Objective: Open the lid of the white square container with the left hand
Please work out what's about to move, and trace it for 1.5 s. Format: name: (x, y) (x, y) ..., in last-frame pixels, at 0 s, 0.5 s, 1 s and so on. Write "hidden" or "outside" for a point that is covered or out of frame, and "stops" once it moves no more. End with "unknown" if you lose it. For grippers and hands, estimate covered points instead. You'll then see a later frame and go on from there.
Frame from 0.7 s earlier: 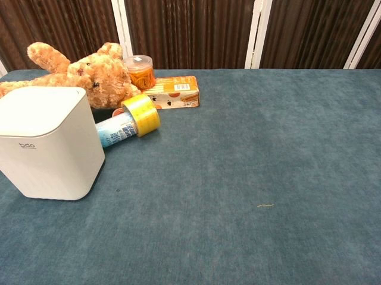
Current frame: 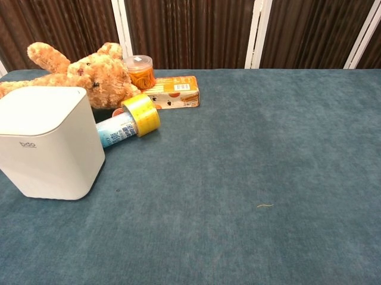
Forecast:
white square bin with hinged lid: (49, 139) (51, 138) (50, 133) (50, 123)

